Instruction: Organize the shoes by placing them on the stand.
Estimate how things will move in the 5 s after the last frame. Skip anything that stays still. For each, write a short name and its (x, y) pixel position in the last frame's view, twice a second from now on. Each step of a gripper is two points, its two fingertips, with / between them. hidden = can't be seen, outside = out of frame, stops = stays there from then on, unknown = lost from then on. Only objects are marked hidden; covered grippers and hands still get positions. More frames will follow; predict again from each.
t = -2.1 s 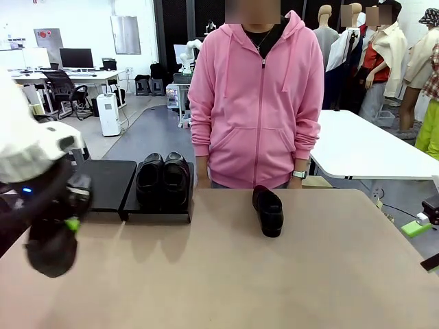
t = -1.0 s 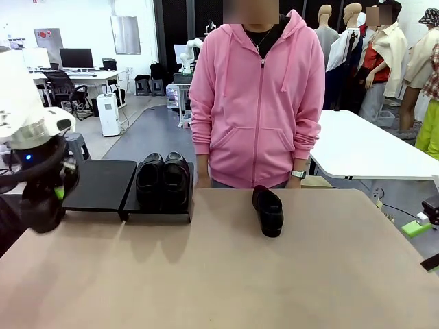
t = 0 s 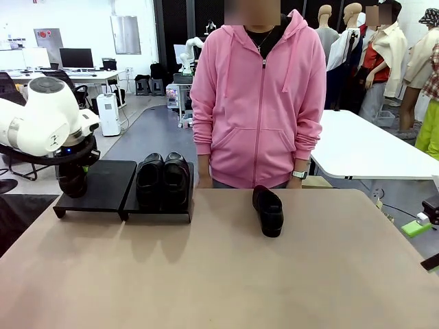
black leather shoe: (78, 168) (83, 178) stops
robot's left gripper: (85, 169)/(84, 169) (94, 173)/(82, 171) (102, 165)/(75, 162) (107, 184)/(85, 186) (83, 197)/(62, 217) stops
robot's right gripper: (425, 268)/(405, 233) (425, 268)/(405, 233) (425, 268)/(405, 233) (425, 268)/(405, 233) (425, 268)/(405, 233) (425, 268)/(405, 233) (425, 268)/(405, 233) (425, 268)/(405, 233) (336, 228)/(304, 209) (281, 203)/(249, 197) (278, 203)/(247, 196)

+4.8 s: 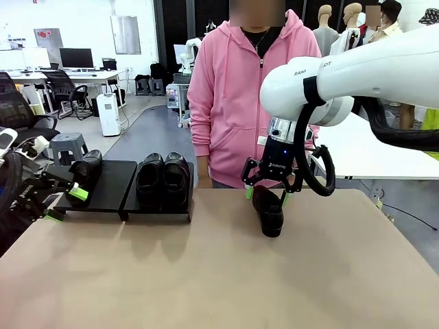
black leather shoe: (268, 211) (268, 211) (268, 211) (270, 210) (271, 208) (272, 207) (297, 225) (307, 250) (261, 253) (215, 256) (216, 260)
robot's right gripper: (281, 205)/(249, 198) (271, 201)/(243, 194) (265, 209)/(239, 203) (259, 211)/(241, 207) (256, 212)/(251, 210) (264, 204)/(262, 203) (285, 213)/(284, 213) (296, 245)/(295, 244) (250, 248)/(249, 247) (203, 252)/(202, 252) (205, 258)/(202, 257)

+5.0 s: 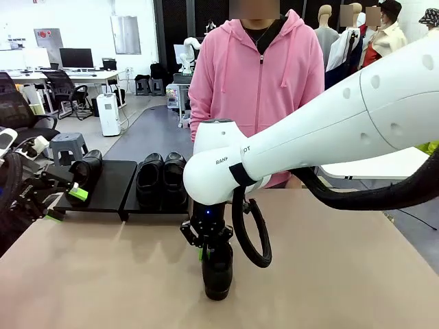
robot's left gripper: (85, 197)/(64, 217) (85, 197)/(64, 217) (85, 197)/(63, 217) (85, 197)/(63, 217) (85, 197)/(63, 217) (85, 197)/(63, 217) (85, 197)/(63, 217) (86, 198)/(65, 217) (187, 218)/(153, 215) (209, 217)/(176, 209) (215, 231)/(182, 226)
robot's right gripper: (205, 258)/(202, 257) (217, 253)/(196, 251) (301, 251)/(267, 238) (344, 238)/(318, 212) (366, 233)/(338, 208) stops

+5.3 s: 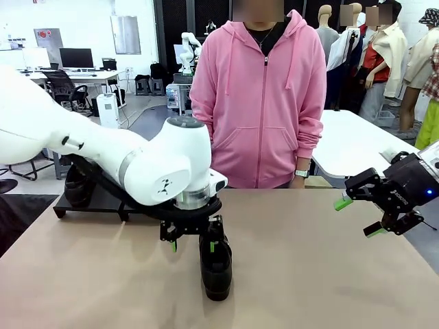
black leather shoe: (216, 260) (216, 260) (215, 261) (212, 258) (209, 251) (150, 217) (97, 203) (104, 205) (105, 172) (108, 170) (108, 175)
robot's left gripper: (212, 248)/(178, 247) (212, 260)/(182, 260) (207, 259)/(192, 259) (201, 260)/(199, 260) (197, 247)/(196, 246) (133, 215)/(132, 215) (81, 203)/(79, 203) (88, 205)/(86, 205) (88, 168)/(87, 168) (97, 170)/(96, 170) (98, 174)/(96, 174)

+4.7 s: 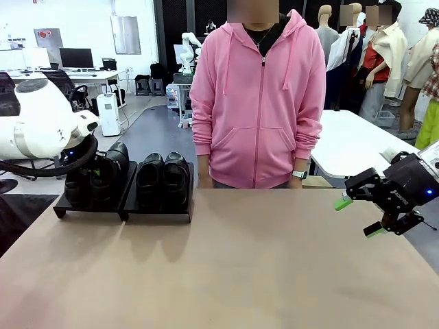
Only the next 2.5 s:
robot's left gripper: (97, 173)/(96, 173) (101, 172)/(93, 172) (108, 160)/(86, 161) (104, 190)/(80, 195) (81, 204)/(65, 219) (84, 195)/(66, 207)

